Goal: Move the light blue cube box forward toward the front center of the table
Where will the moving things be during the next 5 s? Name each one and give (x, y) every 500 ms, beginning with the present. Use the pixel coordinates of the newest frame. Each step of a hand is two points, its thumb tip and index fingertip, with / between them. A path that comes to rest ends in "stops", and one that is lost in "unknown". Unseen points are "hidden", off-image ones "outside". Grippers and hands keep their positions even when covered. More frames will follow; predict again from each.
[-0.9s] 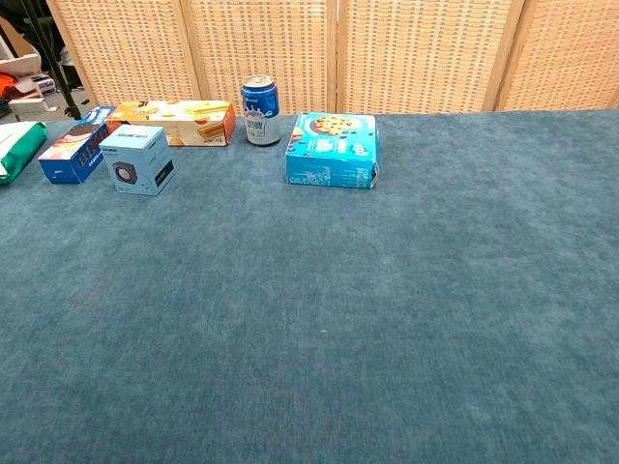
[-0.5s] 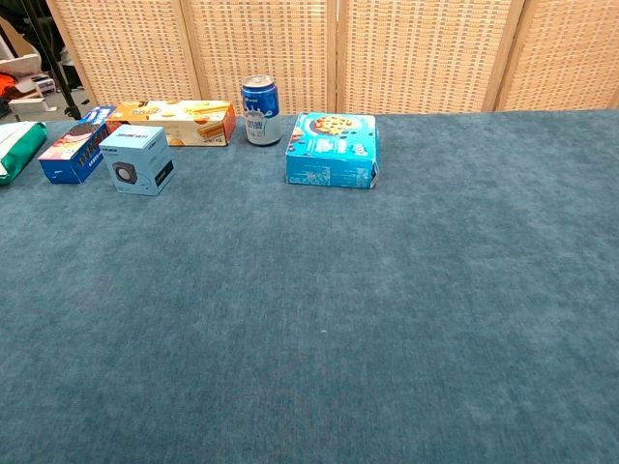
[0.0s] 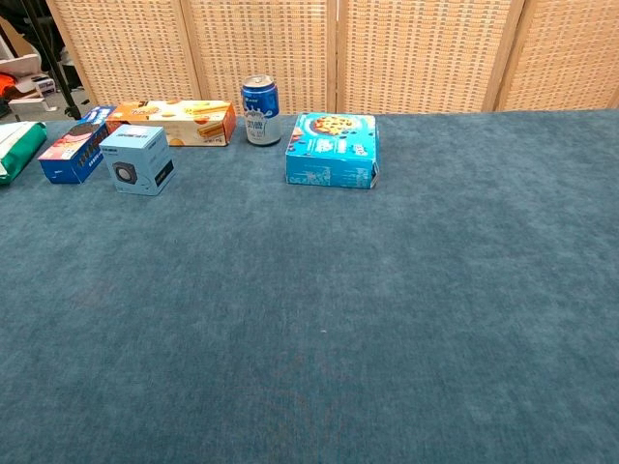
light blue cube speaker box: (137, 160) (137, 160) (137, 160) (135, 158) (118, 157) (82, 201) (68, 236) (79, 249) (75, 249) (86, 227) (132, 220)
five-fingered robot hand: outside (49, 159)/(104, 74) (107, 169)/(151, 105) (126, 173)/(161, 119) (105, 169)/(134, 117) (64, 214)/(99, 159) (50, 257)/(97, 188) (65, 276)/(126, 188) (71, 266)/(118, 197) (95, 237)/(114, 195) (126, 222)/(139, 181)

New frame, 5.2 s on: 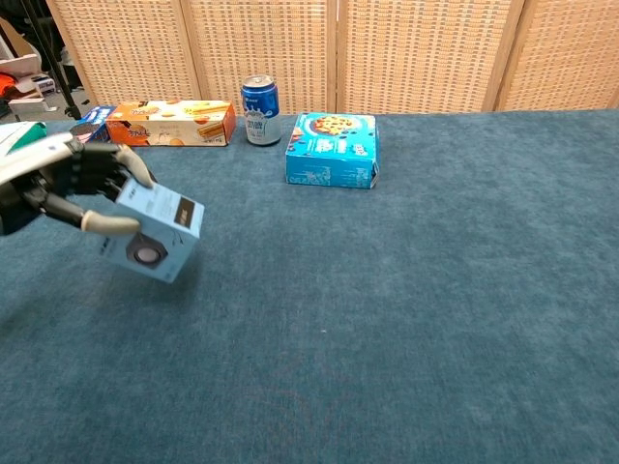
light blue cube speaker box: (153, 228) (149, 263) (144, 266) (144, 266) (144, 263) (146, 247) (165, 183) (159, 206) (164, 253) (159, 268) (146, 272)
five-fingered robot hand: (138, 226)/(151, 187) (134, 276)/(151, 227) (94, 288)/(147, 184) (113, 288)/(178, 204) (148, 293)/(201, 221) (150, 273)/(189, 210) (163, 195)/(185, 136) (151, 212)/(171, 157) (157, 267)/(174, 206) (134, 274)/(151, 188) (76, 232)/(104, 111)

